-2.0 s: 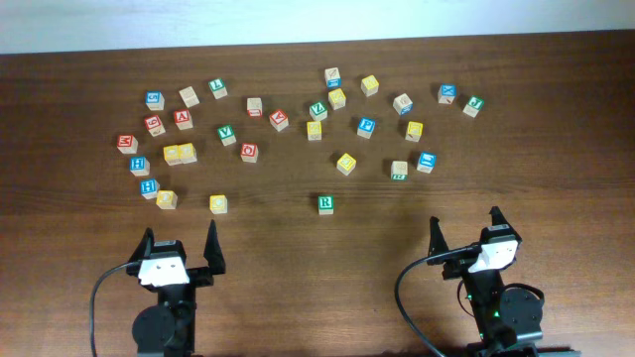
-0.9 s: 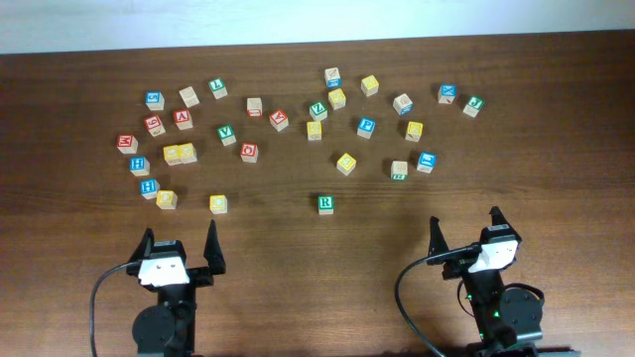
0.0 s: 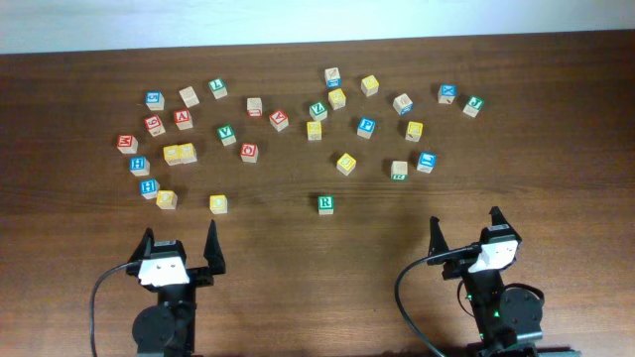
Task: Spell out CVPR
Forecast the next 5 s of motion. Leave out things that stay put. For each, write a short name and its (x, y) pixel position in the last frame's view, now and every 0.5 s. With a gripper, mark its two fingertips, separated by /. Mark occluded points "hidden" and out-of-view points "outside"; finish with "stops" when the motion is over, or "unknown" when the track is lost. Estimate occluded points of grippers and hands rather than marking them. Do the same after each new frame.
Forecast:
robot's left gripper: (152, 230)/(207, 224) (189, 213)/(250, 243) (200, 172)/(255, 205) (184, 158)/(235, 154) (243, 186)/(288, 181) (257, 191)/(304, 186) (266, 192)/(313, 190) (269, 183)/(318, 186) (282, 189)/(324, 192) (192, 197)/(234, 188) (203, 210)/(228, 205)

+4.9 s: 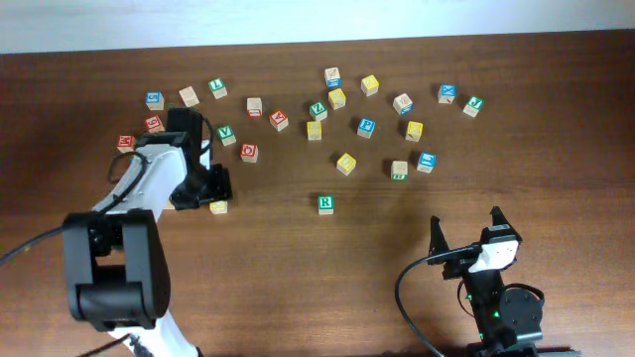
yellow C block: (218, 204) (222, 205) (279, 223) (268, 217) stops
green V block: (226, 135) (226, 135) (226, 135) (226, 135) hidden hidden (226, 135) (226, 135) (226, 135) (226, 135) (256, 169)
robot's left gripper: (198, 203)/(228, 197) (218, 210)/(230, 208) (276, 227)/(286, 226) (261, 219)/(273, 219) (238, 158)/(274, 153) (169, 101)/(213, 80) (186, 119)/(222, 104) (219, 137)/(243, 130) (218, 137)/(234, 132) (221, 138)/(232, 135) (250, 166)/(260, 163)

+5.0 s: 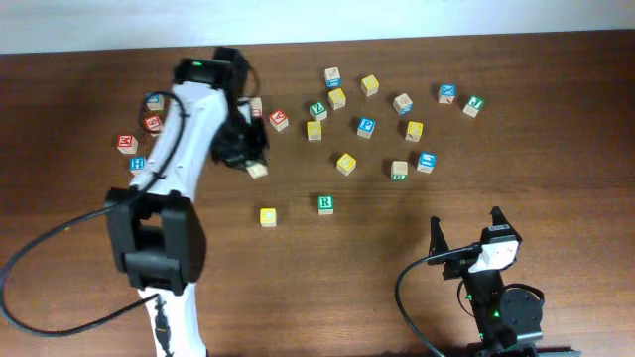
green V block: (256, 169) (296, 216) stops
blue P block: (366, 127) (366, 127) (366, 127) (366, 127) (366, 127) (366, 127) (366, 127) hidden hidden hidden (288, 142)
robot's left gripper: (250, 166)/(260, 163) (291, 216)/(303, 216) (284, 217)/(304, 217) (258, 144)/(307, 138) (286, 141)/(334, 145) (306, 138)/(354, 145) (328, 74)/(375, 91) (351, 110)/(378, 123) (361, 122)/(379, 130) (364, 127)/(373, 131) (342, 142)/(351, 144)

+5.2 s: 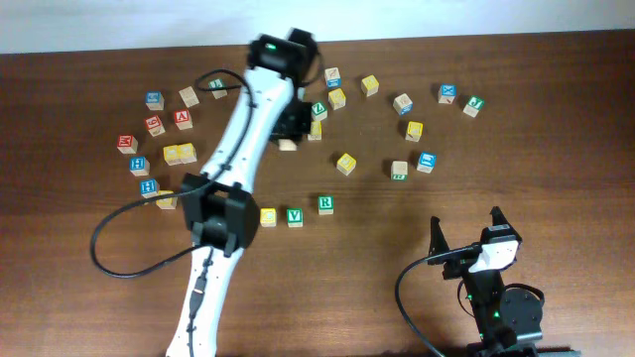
blue P block: (288, 142) (295, 169) (306, 193) (319, 212) (319, 205) hidden hidden (296, 158) (297, 158) (297, 160) (304, 180)
green R block: (325, 204) (326, 205) (326, 205) (341, 211) stops
robot's left gripper: (289, 144)/(298, 144) (303, 174)/(311, 175) (306, 196)/(313, 196) (317, 216)/(327, 217) (316, 212)/(324, 212) (292, 136)/(299, 136) (294, 169)/(307, 170) (291, 153)/(303, 153) (289, 156)/(303, 155) (293, 157)/(305, 156) (307, 188)/(314, 187)

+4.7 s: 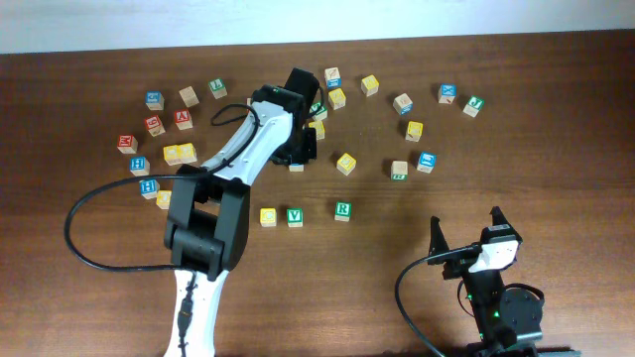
blue P block: (296, 163) (311, 196) (322, 214) (321, 218) stops
robot's left gripper: (293, 161)/(301, 161) (316, 205)/(323, 204) (321, 215)/(329, 215) (307, 183)/(323, 183) (244, 122)/(298, 116) (223, 163)/(275, 161) (206, 201)/(241, 191) (199, 207)/(245, 194) stops
robot's right gripper: (435, 218)/(485, 211) (435, 218)/(485, 211) (435, 218)/(485, 211) (435, 218)/(485, 211) (435, 218)/(485, 211) (435, 218)/(485, 211) (435, 218)/(485, 211) (414, 227)/(449, 211) (440, 166)/(492, 145) (382, 178)/(387, 178) (384, 188)/(393, 189)

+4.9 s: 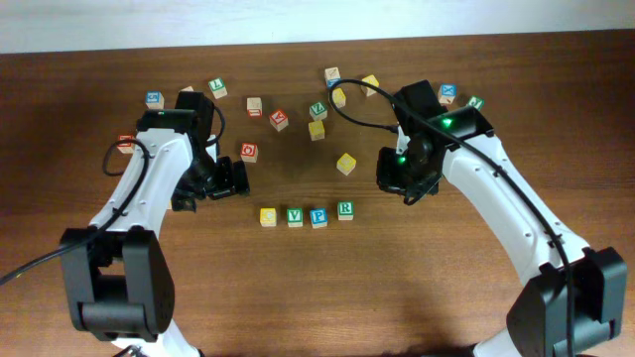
yellow C block: (268, 217) (268, 217) (268, 217) (271, 218) (275, 218) (275, 218) (277, 219) (283, 219) (287, 219) stops
green R block: (345, 210) (345, 210) (345, 210) (343, 211) (338, 213) (334, 217) (334, 222) (334, 222) (333, 223) (332, 223) hidden
robot's left gripper: (198, 208)/(244, 196) (207, 187)/(238, 178) (247, 217)/(247, 217) (256, 216)/(256, 216) (264, 216)/(264, 216) (264, 216)/(264, 216) (264, 215)/(264, 215) (273, 216)/(273, 216) (277, 217)/(277, 217) (265, 216)/(265, 216) (258, 216)/(258, 216)
robot's right gripper: (384, 187)/(389, 188) (382, 182)/(391, 183) (378, 196)/(378, 196) (353, 210)/(354, 210) (347, 218)/(347, 218) (338, 199)/(341, 198) (349, 210)/(356, 210) (336, 218)/(340, 219) (332, 218)/(336, 219) (342, 240)/(343, 240) (337, 233)/(339, 234)

